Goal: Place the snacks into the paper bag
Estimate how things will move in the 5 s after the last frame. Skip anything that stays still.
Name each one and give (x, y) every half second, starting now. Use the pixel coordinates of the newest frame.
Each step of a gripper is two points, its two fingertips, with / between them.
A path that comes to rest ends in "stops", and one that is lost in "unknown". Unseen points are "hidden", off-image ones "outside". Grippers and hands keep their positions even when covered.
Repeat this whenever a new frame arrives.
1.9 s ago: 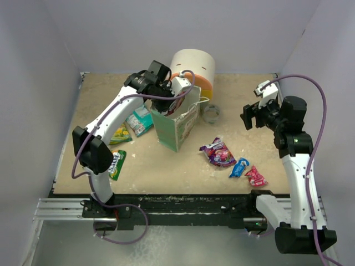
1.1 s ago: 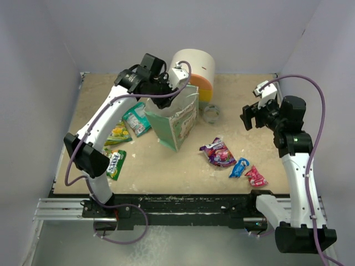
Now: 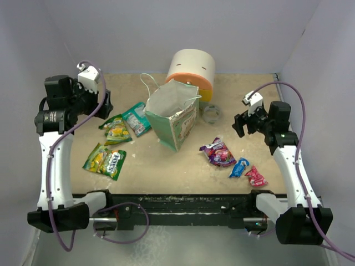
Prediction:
green and yellow Fox's candy bag: (116, 130) (116, 130) (116, 130) (116, 130) (118, 132) (114, 131) (106, 116) (117, 99) (146, 79) (167, 86) (180, 95)
robot's left gripper: (94, 99)/(113, 106) (85, 110)/(102, 111) (92, 117)/(105, 115) (102, 125)/(112, 122) (111, 127)/(115, 126) (111, 126)/(112, 126) (104, 110)/(104, 111) (110, 90)/(111, 90) (141, 72)/(142, 72) (171, 75)/(172, 76) (178, 92)/(178, 92)

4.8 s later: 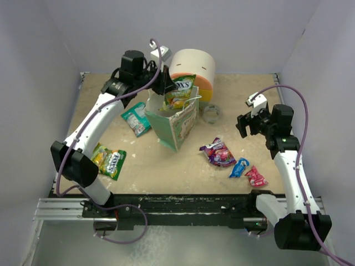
green and yellow Fox's candy bag: (179, 93) (180, 100) (182, 106) (182, 111) (182, 115) stops
robot's left gripper: (177, 86)/(178, 87) (180, 97)/(180, 97) (179, 103)/(181, 104) (181, 105)/(183, 107) (180, 104)/(184, 108) (169, 94)/(176, 105) (126, 83)/(139, 93) (113, 101)/(130, 110) (106, 102)/(125, 111) (103, 103)/(122, 111) (103, 102)/(122, 110)
robot's right gripper: (237, 124)/(252, 115) (237, 124)/(252, 115) (237, 124)/(252, 115) (236, 125)/(252, 115) (236, 125)/(252, 115) (236, 125)/(252, 115) (236, 125)/(252, 116) (228, 142)/(239, 128) (218, 156)/(223, 139) (215, 165)/(219, 148) (218, 159)/(220, 150)

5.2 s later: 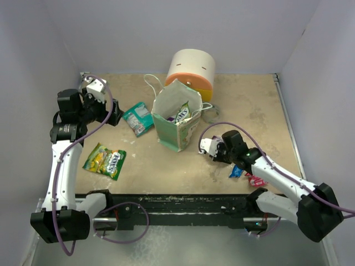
purple candy bag: (217, 150) (212, 147) (202, 152) (184, 135) (174, 127) (173, 126) (173, 127) (166, 115) (165, 93) (174, 94) (176, 100)
robot's left gripper: (105, 104)/(123, 112) (108, 105)/(125, 113) (121, 108)/(133, 123) (143, 113)/(146, 133) (163, 109)/(158, 134) (170, 115)/(167, 128) (169, 122)/(168, 123) (161, 110)/(161, 110) (161, 87)/(161, 87) (178, 87)/(178, 87) (182, 95)/(182, 95)
robot's right gripper: (219, 155)/(220, 152) (219, 148)/(219, 148) (207, 151)/(207, 151) (190, 133)/(190, 133) (181, 126)/(181, 125) (180, 126)/(180, 125) (180, 124)/(180, 123) (196, 119)/(197, 108) (219, 116)/(228, 98) (235, 116)/(249, 102) (237, 114)/(252, 100)

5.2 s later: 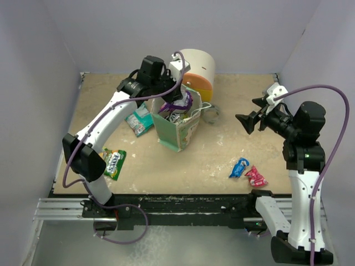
purple candy bag: (177, 103) (178, 108) (179, 113) stops
robot's left gripper: (183, 97)/(183, 97) (184, 103)/(184, 104) (181, 101)/(186, 106) (172, 89)/(183, 105) (148, 83)/(162, 101) (144, 84)/(158, 103) (143, 84)/(157, 102) (142, 83)/(156, 101) (141, 85)/(155, 103) (139, 83)/(154, 102) (137, 83)/(152, 101)
robot's right gripper: (237, 114)/(252, 99) (236, 115)/(252, 101) (236, 117)/(251, 103) (241, 134)/(255, 119) (249, 164)/(258, 151) (252, 171)/(259, 159) (253, 172)/(256, 164) (251, 168)/(252, 167) (250, 146)/(250, 146) (249, 165)/(254, 154) (244, 168)/(249, 157)

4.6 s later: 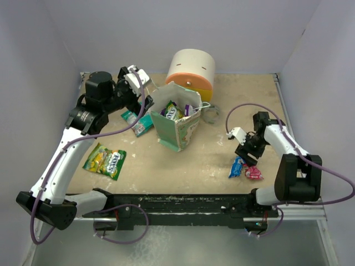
small blue snack packet: (237, 167) (237, 167) (239, 165) (235, 155) (227, 151) (224, 154) (223, 155) (223, 150) (222, 145) (230, 105) (229, 70)
small pink snack packet: (253, 171) (253, 171) (251, 169) (248, 161) (240, 158) (238, 160) stops
robot's left gripper: (138, 84)/(153, 102) (137, 83)/(152, 101) (135, 86)/(150, 104) (133, 87)/(149, 105) (132, 88)/(148, 105) (132, 88)/(148, 106) (132, 89)/(148, 106) (131, 88)/(147, 106) (129, 89)/(145, 106) (117, 88)/(136, 103) (112, 90)/(131, 103)
robot's right gripper: (248, 166)/(253, 155) (244, 168)/(249, 159) (245, 162)/(246, 161) (248, 147)/(248, 147) (234, 150)/(234, 150) (229, 155)/(231, 150) (226, 155)/(229, 149) (225, 149)/(225, 149) (226, 141)/(226, 141) (238, 101)/(238, 101) (236, 67)/(236, 67)

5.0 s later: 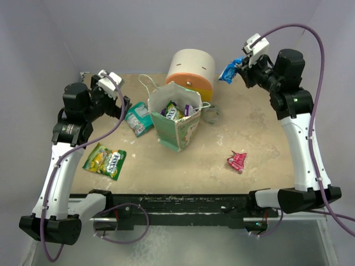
small blue snack packet: (231, 70) (198, 70) (190, 86) (182, 103) (181, 111) stops
robot's left gripper: (112, 90)/(131, 103) (110, 96)/(128, 108) (105, 97)/(125, 108) stops
robot's right gripper: (237, 68)/(237, 68) (204, 67)/(204, 67) (180, 87)/(180, 87) (182, 98)/(183, 96) (184, 97)/(189, 88) (197, 87)/(207, 74) (232, 101)/(247, 89) (231, 150)/(240, 138) (233, 159)/(239, 148) (231, 153)/(235, 147) (230, 153)/(233, 149)

